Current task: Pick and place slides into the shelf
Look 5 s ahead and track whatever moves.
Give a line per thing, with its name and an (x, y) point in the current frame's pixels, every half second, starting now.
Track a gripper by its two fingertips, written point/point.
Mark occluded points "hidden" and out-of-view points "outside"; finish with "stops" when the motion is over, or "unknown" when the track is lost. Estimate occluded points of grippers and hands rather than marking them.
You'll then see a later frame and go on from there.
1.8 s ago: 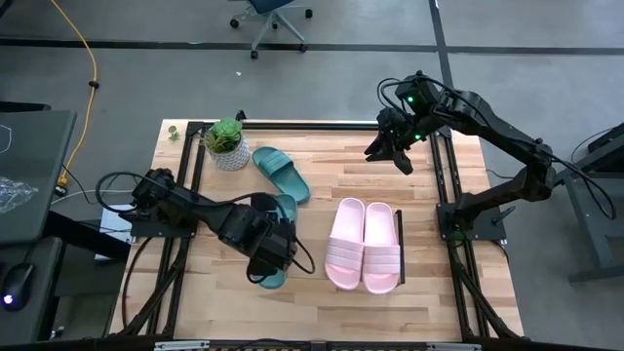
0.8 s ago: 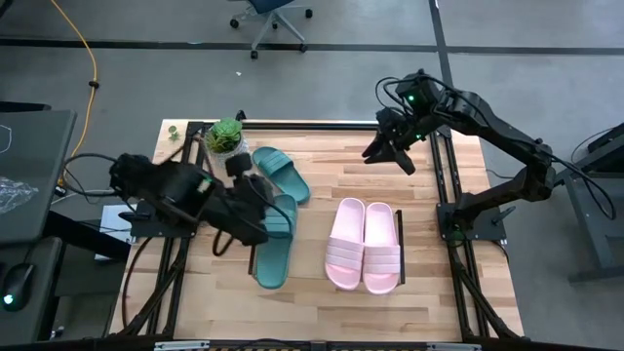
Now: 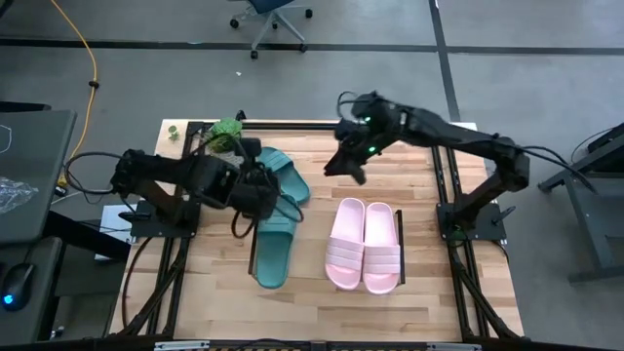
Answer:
robot's left gripper: (270, 168)/(270, 169) (249, 155)/(249, 155) (253, 162)/(253, 162) stops
robot's right gripper: (326, 173)/(326, 169) (307, 195)/(307, 192) (311, 201)/(312, 198) (327, 195)/(329, 191) (341, 194)/(343, 190) (342, 201)/(344, 196) (342, 204)/(343, 199) (342, 205)/(343, 201) (341, 196)/(342, 192) (314, 196)/(314, 192) (302, 191)/(303, 187)

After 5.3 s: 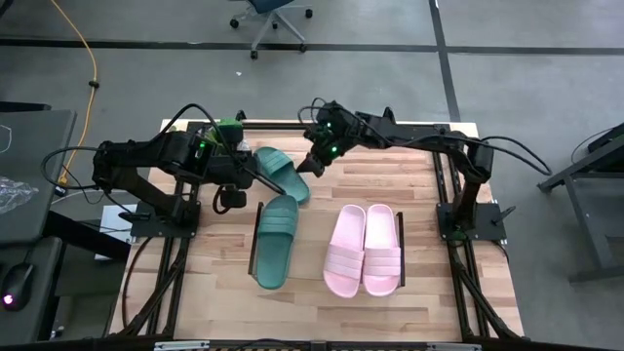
robot's left gripper: (252, 163)/(252, 163) (265, 153)/(265, 153) (278, 147)/(278, 147) (293, 160)/(293, 161) (292, 157)/(294, 165) (282, 163)/(284, 173) (280, 159)/(282, 170) (277, 153)/(278, 163) (281, 155)/(282, 163) (273, 152)/(273, 164) (275, 155)/(275, 158)
robot's right gripper: (297, 172)/(298, 170) (299, 168)/(300, 166) (331, 136)/(333, 133) (350, 133)/(352, 130) (354, 137)/(355, 133) (356, 141)/(357, 137) stops

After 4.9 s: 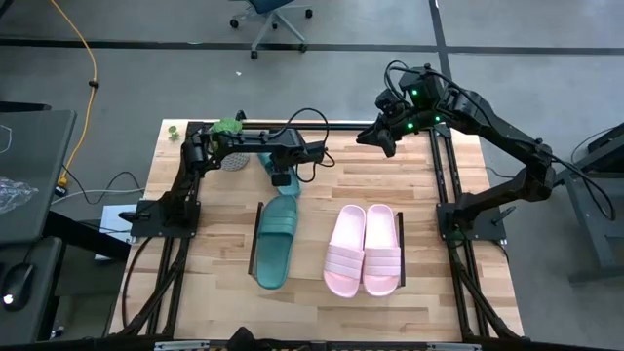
teal slide sandal: (279, 167) (280, 163) (282, 159) (288, 152) (296, 149) (302, 157) (310, 175) (323, 201) (326, 219) (330, 231) (321, 238)
robot's left gripper: (274, 153)/(274, 160) (276, 157)/(276, 157) (276, 152)/(276, 153) (286, 138)/(286, 138) (300, 127)/(300, 127) (305, 141)/(305, 141) (306, 156)/(306, 157) (322, 180)/(322, 180) (324, 199)/(324, 199) (328, 204)/(328, 204) (321, 218)/(321, 218)
robot's right gripper: (356, 141)/(358, 138) (357, 142)/(358, 139) (357, 142)/(358, 139) (357, 141)/(358, 137) (369, 117)/(371, 112) (388, 106)/(391, 102) (383, 116)/(386, 113) (378, 124)/(380, 120) (377, 127)/(378, 123) stops

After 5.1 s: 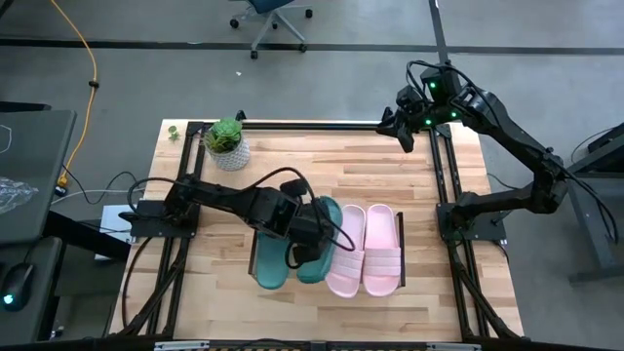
robot's right gripper: (376, 131)/(377, 127) (376, 137)/(377, 134) (387, 171)/(386, 168) (394, 189)/(393, 185) (399, 205)/(397, 200) (394, 215)/(393, 211) (394, 214)/(394, 210) (395, 214)/(395, 210) (394, 217)/(394, 213) (397, 218)/(397, 214) (399, 222)/(399, 218)

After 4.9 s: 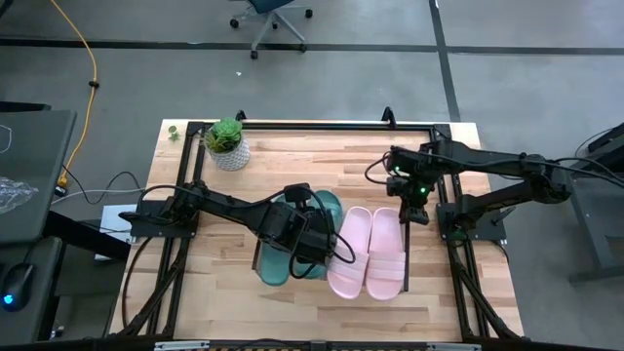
robot's left gripper: (315, 216)/(315, 216) (312, 219)/(312, 219) (311, 222)/(311, 223) (309, 217)/(310, 229) (314, 201)/(316, 220) (310, 192)/(313, 207) (303, 177)/(305, 186) (299, 172)/(299, 174) (278, 142)/(278, 143) (228, 102)/(228, 102) (200, 104)/(200, 104)
robot's right gripper: (400, 223)/(400, 219) (398, 222)/(397, 218) (398, 222)/(397, 218) (397, 222)/(397, 218) (397, 222)/(396, 218) (396, 222)/(395, 218) (389, 217)/(388, 214) (382, 198)/(383, 194) (376, 153)/(377, 150) (405, 121)/(404, 117) (470, 113)/(470, 113)

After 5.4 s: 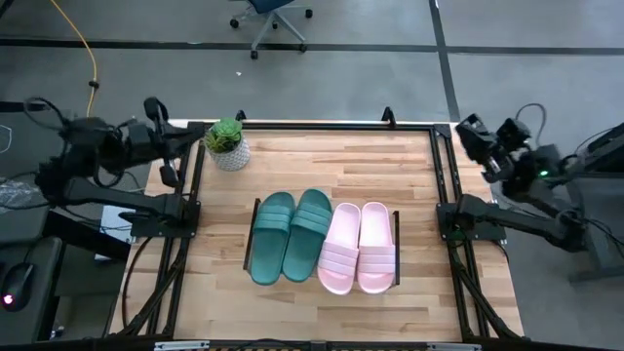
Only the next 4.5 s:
robot's left gripper: (208, 130)/(208, 130) (228, 151)/(228, 151) (237, 167)/(237, 167) (229, 173)/(229, 173) (226, 168)/(226, 168) (235, 177)/(235, 177) (238, 180)/(238, 180) (239, 184)/(239, 184) (241, 191)/(241, 191) (241, 192)/(241, 192)
robot's right gripper: (457, 124)/(457, 124) (437, 130)/(437, 130) (435, 131)/(435, 131) (430, 133)/(430, 133) (430, 132)/(430, 132) (429, 131)/(429, 131) (428, 132)/(428, 132) (423, 141)/(423, 141) (406, 156)/(406, 156) (413, 162)/(413, 162)

